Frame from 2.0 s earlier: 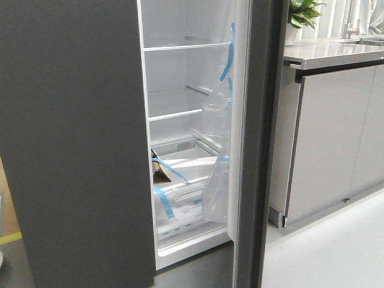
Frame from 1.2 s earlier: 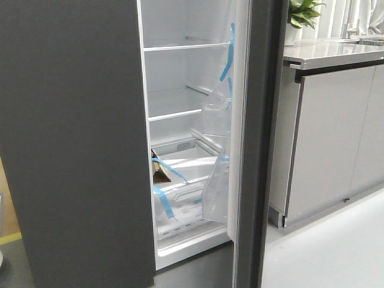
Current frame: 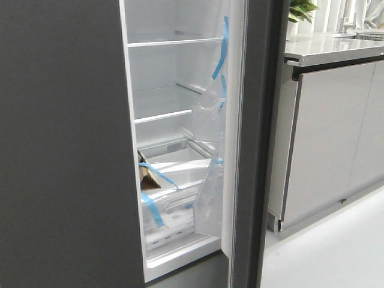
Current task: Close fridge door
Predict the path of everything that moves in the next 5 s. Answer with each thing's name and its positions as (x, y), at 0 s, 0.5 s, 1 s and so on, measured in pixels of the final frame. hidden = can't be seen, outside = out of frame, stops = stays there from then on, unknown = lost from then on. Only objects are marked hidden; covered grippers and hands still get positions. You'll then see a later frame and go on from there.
dark gray fridge door: (248, 143) (220, 143) (224, 143) (235, 144) (278, 146) (308, 149) (319, 155) (327, 159) (329, 159) (329, 159) (326, 159)

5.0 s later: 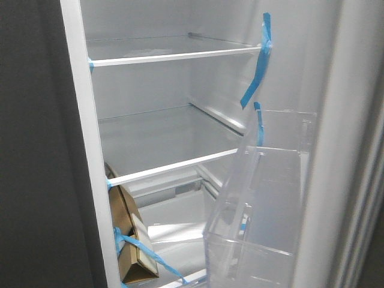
dark gray fridge door: (326, 159) (294, 150) (270, 146) (245, 144) (220, 142) (214, 141) stops

